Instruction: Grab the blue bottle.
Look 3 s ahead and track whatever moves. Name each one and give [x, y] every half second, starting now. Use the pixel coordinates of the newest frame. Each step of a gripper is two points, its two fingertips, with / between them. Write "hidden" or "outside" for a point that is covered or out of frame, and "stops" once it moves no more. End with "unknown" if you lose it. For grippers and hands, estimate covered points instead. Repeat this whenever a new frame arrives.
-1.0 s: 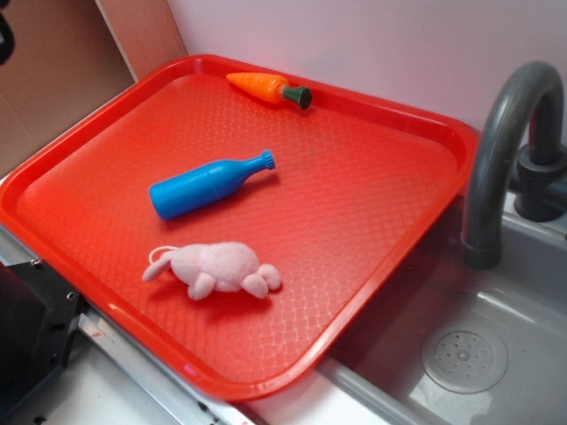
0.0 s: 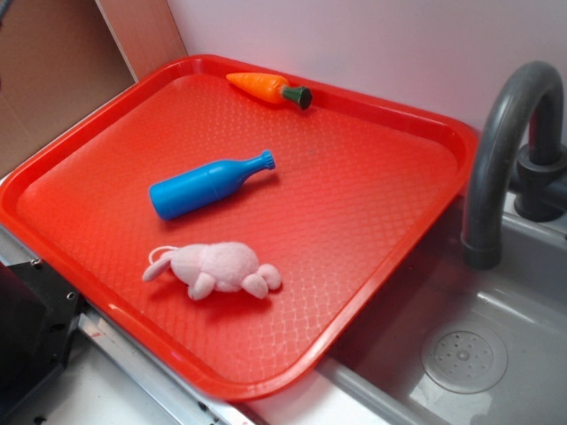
blue plastic bottle: [209, 185] [209, 185] [209, 185] [210, 185] [212, 180] [205, 154] [181, 96]
robot's right gripper: outside/[10, 81] [76, 55]/[87, 88] [138, 93]/[157, 128] [189, 152]/[201, 187] [212, 170]/[220, 202] [211, 169]/[218, 199] [145, 66]/[169, 86]

